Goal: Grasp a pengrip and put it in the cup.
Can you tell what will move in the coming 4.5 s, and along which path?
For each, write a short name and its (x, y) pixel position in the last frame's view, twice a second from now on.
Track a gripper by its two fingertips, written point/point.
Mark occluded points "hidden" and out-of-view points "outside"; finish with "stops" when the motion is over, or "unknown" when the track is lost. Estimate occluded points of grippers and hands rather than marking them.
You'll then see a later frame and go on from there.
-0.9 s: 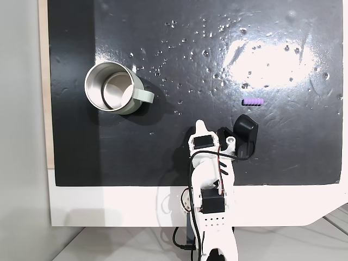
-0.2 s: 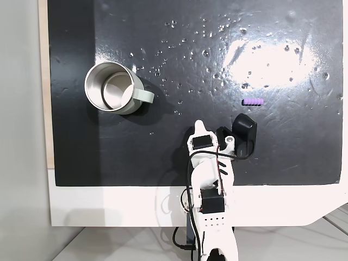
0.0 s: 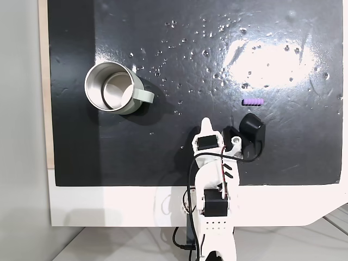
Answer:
gripper: (211, 119)/(211, 119) (224, 110)/(224, 110) (234, 105)/(234, 100) (243, 108)/(245, 95) (253, 110)/(255, 94) (252, 115)/(253, 99) (253, 113)/(253, 112) (236, 100)/(236, 99) (166, 94)/(165, 94) (120, 84)/(119, 84)

